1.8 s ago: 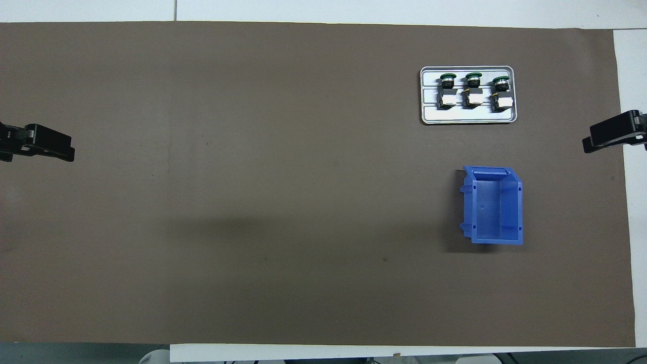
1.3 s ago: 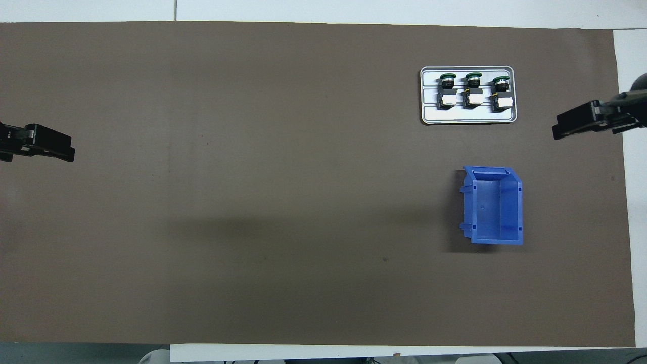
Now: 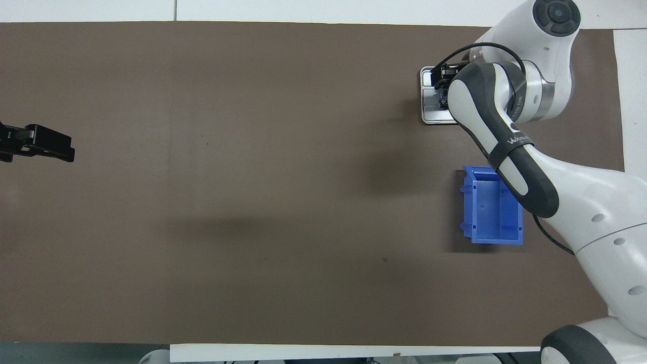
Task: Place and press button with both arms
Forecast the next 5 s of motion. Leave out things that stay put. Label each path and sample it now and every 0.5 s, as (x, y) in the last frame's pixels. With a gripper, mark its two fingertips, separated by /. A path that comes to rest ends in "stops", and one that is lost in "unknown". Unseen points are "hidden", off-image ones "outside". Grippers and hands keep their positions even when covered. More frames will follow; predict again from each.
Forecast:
robot's right gripper: (468, 83)/(437, 85) (460, 83)/(430, 86) (461, 87)/(431, 92) (462, 89)/(432, 94) (465, 88)/(435, 94) (463, 94)/(437, 100) (456, 97)/(441, 100) (412, 108)/(396, 109) (337, 150)/(323, 142) (307, 177)/(296, 166) (306, 181)/(299, 168)

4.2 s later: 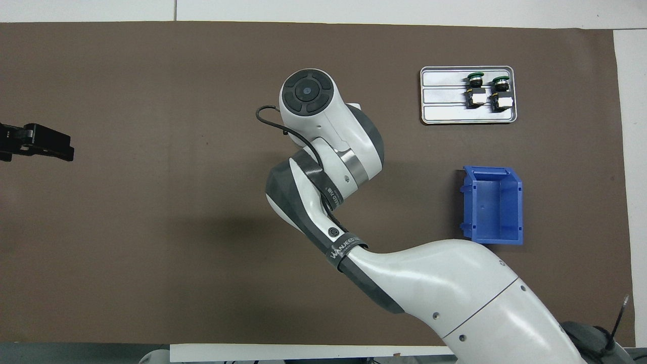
robot's left gripper: (66, 154)/(7, 155) (66, 153)/(7, 154) (65, 153)/(7, 154) (65, 153)/(7, 154) (66, 154)/(7, 155) (65, 153)/(7, 155) (70, 154)/(12, 159) (127, 159)/(72, 171) (205, 157)/(168, 190) (256, 154)/(238, 192) (289, 154)/(282, 191)
robot's right gripper: (325, 159)/(313, 150) (306, 178)/(296, 166) (302, 179)/(296, 165) (297, 183)/(295, 168) (311, 170)/(301, 135) (456, 122)/(425, 87) (587, 119)/(538, 96) (630, 136)/(573, 126) outside/(592, 138) outside/(598, 146) outside/(592, 148)

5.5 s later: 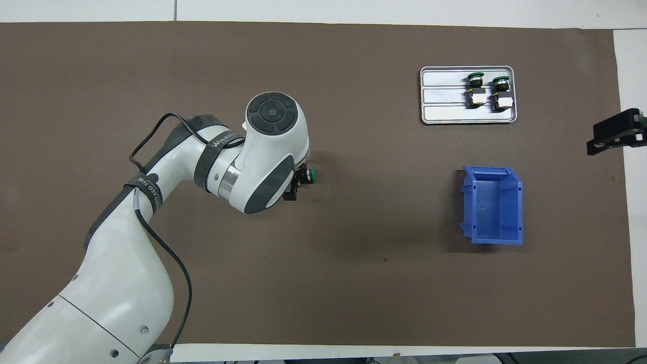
green push button switch: (298, 177) (298, 177) (299, 177) (298, 175) (282, 165) (275, 158) (274, 152) (269, 152) (267, 157) (265, 161) (267, 163)
robot's left gripper: (293, 153)/(291, 188) (298, 154)/(299, 188) (301, 161)/(301, 187) (301, 166)/(302, 181) (289, 150)/(290, 166) (275, 152)/(274, 168) (273, 145)/(271, 161) (270, 145)/(269, 161) (266, 145)/(268, 161) (264, 151)/(266, 167) (268, 153)/(270, 169)

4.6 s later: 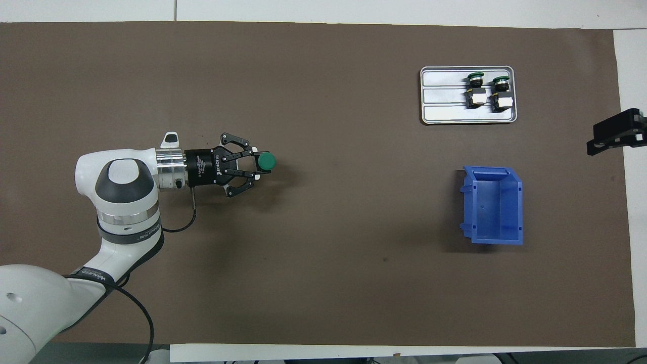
green push button switch: (265, 162) (268, 164) (271, 166) (274, 168) (278, 169) (281, 170) (281, 170) (276, 169) stops
robot's left gripper: (265, 152)/(267, 168) (269, 154)/(271, 170) (273, 157)/(275, 173) (274, 158)/(276, 173) (280, 159)/(283, 174) (282, 160)/(285, 175) (282, 161)/(284, 176) (278, 157)/(281, 179) (271, 149)/(277, 184) (266, 144)/(272, 181) (248, 145)/(250, 185)

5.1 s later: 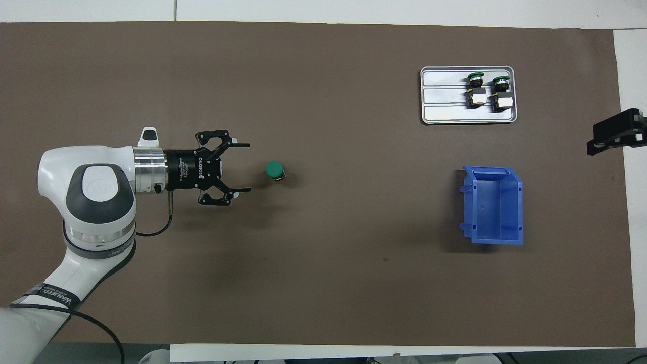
robot's left gripper: (245, 144)/(247, 184) (232, 142)/(225, 182) (214, 135)/(192, 169) (222, 135)/(191, 162) (242, 152)/(218, 164) (250, 157)/(247, 158) (264, 162)/(263, 162) (271, 165)/(271, 165) (274, 164)/(274, 164) (273, 164)/(273, 164) (265, 152)/(252, 157)

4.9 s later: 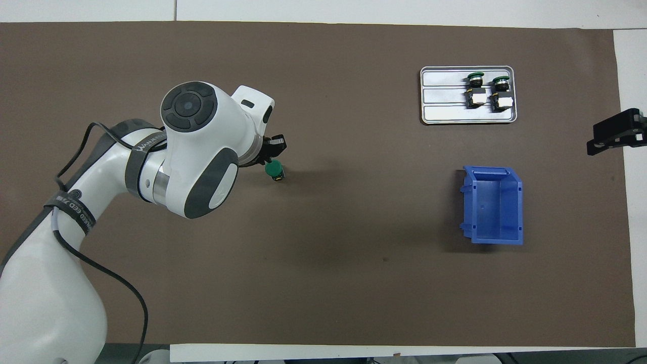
robot's left gripper: (266, 157)/(262, 159) (248, 139)/(213, 153) (165, 136)/(121, 145) (90, 157)/(40, 163) (58, 165)/(3, 173) (54, 166)/outside (52, 166)/outside (42, 165)/outside (50, 166)/outside stops

